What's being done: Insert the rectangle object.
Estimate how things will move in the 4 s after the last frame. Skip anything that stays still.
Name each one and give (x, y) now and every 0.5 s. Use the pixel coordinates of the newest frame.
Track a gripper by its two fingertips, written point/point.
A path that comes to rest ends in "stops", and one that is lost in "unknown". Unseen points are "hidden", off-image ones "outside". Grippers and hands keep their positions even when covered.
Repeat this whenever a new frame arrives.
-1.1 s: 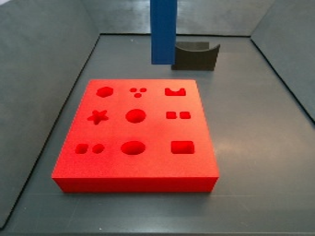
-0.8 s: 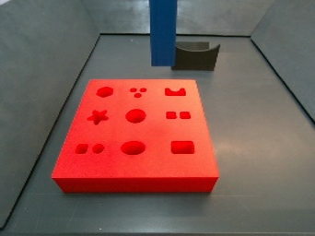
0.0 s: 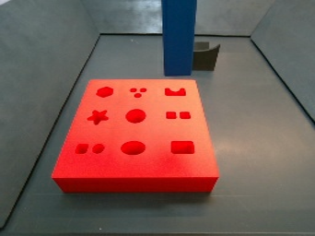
blue rectangular peg: (179, 9) (191, 33) (193, 36) (202, 63) (194, 91) (188, 105) (186, 114) (184, 122) (183, 129)
gripper: outside outside outside (218, 24)/(179, 29) (209, 61)/(174, 65) (203, 74)/(169, 78) (194, 94)/(163, 96) (196, 111)/(167, 112) (195, 110)/(166, 111)

